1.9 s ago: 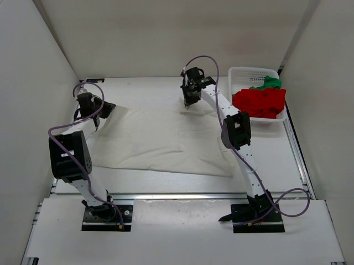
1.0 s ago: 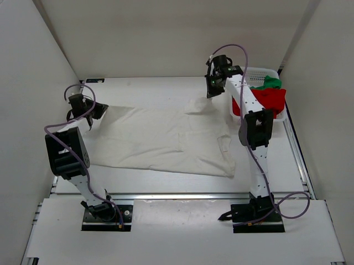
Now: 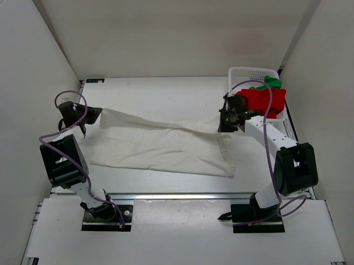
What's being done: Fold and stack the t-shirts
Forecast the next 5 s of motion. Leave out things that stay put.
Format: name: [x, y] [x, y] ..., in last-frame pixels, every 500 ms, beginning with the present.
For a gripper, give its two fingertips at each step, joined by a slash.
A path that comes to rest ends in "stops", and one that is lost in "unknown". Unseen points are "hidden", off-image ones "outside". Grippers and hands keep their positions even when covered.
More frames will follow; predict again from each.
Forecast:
white t-shirt: [161, 145] [162, 148] [163, 151] stops
robot's left gripper: [100, 110]/[100, 109] [98, 118]/[98, 117] [97, 128]/[98, 125] [106, 115]/[107, 113] [142, 131]/[143, 130] [143, 138]/[144, 137] [145, 136]/[146, 135] [159, 135]/[161, 134] [178, 150]/[180, 149] [179, 165]/[182, 164] [184, 166]/[184, 166]
robot's right gripper: [219, 130]/[219, 130] [222, 141]/[222, 141] [221, 160]/[223, 160] [207, 139]/[208, 139] [196, 138]/[198, 138] [192, 147]/[192, 147] [182, 160]/[183, 160] [202, 152]/[202, 152] [212, 166]/[216, 166] [219, 165]/[224, 166] [224, 171]/[224, 171]

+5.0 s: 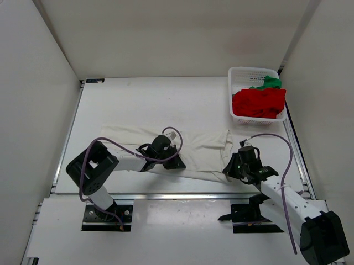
white t-shirt: [164, 152] [164, 153] [164, 153] [164, 153] [164, 153] [164, 153] [164, 153] [164, 153] [164, 153] [163, 152] [161, 143]
robot's left gripper: [185, 166]/[185, 166] [180, 167]/[180, 167] [173, 163]/[178, 162] [174, 139]/[178, 137] [169, 140]/[172, 138] [169, 139]/[172, 137] [167, 137]/[171, 135] [182, 148]/[186, 146] [182, 156]/[186, 155] [183, 149]/[187, 148] [163, 148]/[167, 147]
robot's right gripper: [224, 171]/[224, 171] [224, 170]/[224, 170] [217, 163]/[220, 163] [216, 171]/[218, 171] [215, 169]/[215, 169] [214, 174]/[214, 174] [221, 161]/[222, 161] [225, 142]/[227, 143] [229, 139]/[229, 139] [209, 145]/[209, 145] [188, 113]/[188, 113]

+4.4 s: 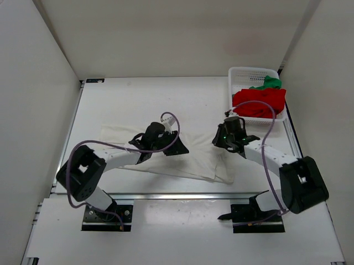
white t-shirt: [164, 153] [161, 144] [159, 135] [157, 126] [157, 125] [157, 124] [156, 122] [155, 121] [157, 122] [179, 131] [179, 131]
robot's left gripper: [184, 151]/[189, 151] [165, 149]/[169, 148] [149, 150]/[154, 149] [143, 150]/[148, 149] [147, 151]/[151, 150] [152, 152]/[156, 152] [154, 152]/[159, 151] [153, 139]/[158, 138] [150, 140]/[155, 138] [156, 148]/[161, 148] [136, 158]/[141, 157]
robot's right gripper: [213, 141]/[213, 142] [191, 122]/[191, 122] [190, 78]/[193, 78] [163, 117]/[163, 117] [178, 138]/[179, 138] [201, 125]/[201, 125] [196, 110]/[198, 110] [163, 144]/[167, 144] [156, 140]/[156, 140] [200, 139]/[203, 140] [186, 170]/[190, 171]

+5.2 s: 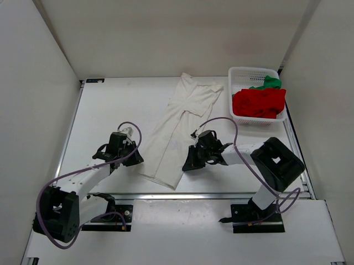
white t-shirt: [179, 131] [181, 131] [184, 130] [185, 133] [186, 132] [189, 120] [190, 117] [189, 118] [187, 123] [181, 128] [180, 128]
robot's left gripper: [139, 160]/[143, 160] [146, 169]/[154, 168] [149, 173]/[156, 174] [152, 176]/[152, 176] [151, 172]/[152, 172] [167, 125]/[167, 125] [171, 116]/[171, 116] [164, 115]/[168, 113] [167, 144]/[169, 142] [155, 152]/[160, 150] [157, 163]/[162, 161]
robot's right gripper: [183, 169]/[183, 169] [204, 168]/[207, 169] [195, 181]/[199, 181] [191, 186]/[191, 186] [194, 186]/[194, 186] [206, 133]/[206, 133] [209, 125]/[209, 125] [210, 114]/[214, 115] [202, 149]/[202, 149] [201, 156]/[205, 156] [204, 161]/[208, 161]

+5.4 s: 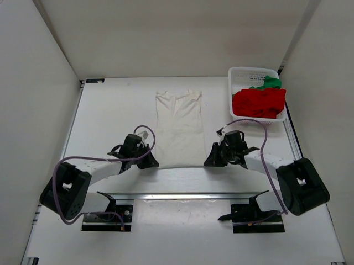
white t-shirt: [180, 130] [181, 137] [185, 121] [186, 115] [185, 115] [184, 118] [182, 121] [182, 123] [182, 123] [182, 122] [186, 120]
robot's left gripper: [158, 165]/[158, 165] [155, 157]/[155, 157] [160, 102]/[160, 102] [153, 98]/[158, 93] [180, 120]/[183, 118] [172, 140]/[175, 138] [168, 111]/[172, 109] [154, 113]/[157, 110] [150, 105]/[151, 104] [151, 126]/[159, 123] [165, 121]/[165, 121]
robot's right gripper: [204, 164]/[204, 164] [203, 164]/[203, 164] [209, 102]/[209, 102] [202, 82]/[207, 84] [194, 109]/[194, 109] [203, 132]/[203, 132] [197, 127]/[197, 127] [189, 108]/[189, 108] [187, 101]/[193, 101] [193, 125]/[202, 125] [187, 130]/[195, 129]

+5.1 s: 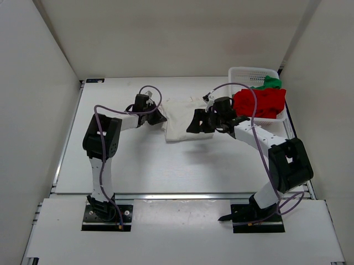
white t-shirt: [186, 120] [126, 98] [95, 97] stops
red t-shirt: [259, 103] [259, 103] [259, 103] [259, 103] [259, 103] [259, 103] [259, 103] [259, 103] [259, 103] [227, 92] [195, 81]
robot's left gripper: [166, 119]/[166, 119] [100, 98]/[100, 98] [91, 109]/[91, 109] [93, 117]/[98, 106] [139, 111]/[144, 107] [167, 165]/[174, 165] [179, 163]/[185, 164] [177, 162]/[184, 163] [175, 163]/[181, 163] [173, 160]/[178, 160] [150, 147]/[154, 143]
robot's right gripper: [187, 130]/[195, 130] [187, 135]/[195, 135] [182, 140]/[189, 139] [181, 131]/[184, 130] [189, 118]/[189, 118] [210, 115]/[210, 115] [249, 102]/[253, 103] [253, 101]/[261, 103] [252, 99]/[252, 99] [246, 71]/[246, 71] [219, 29]/[219, 29]

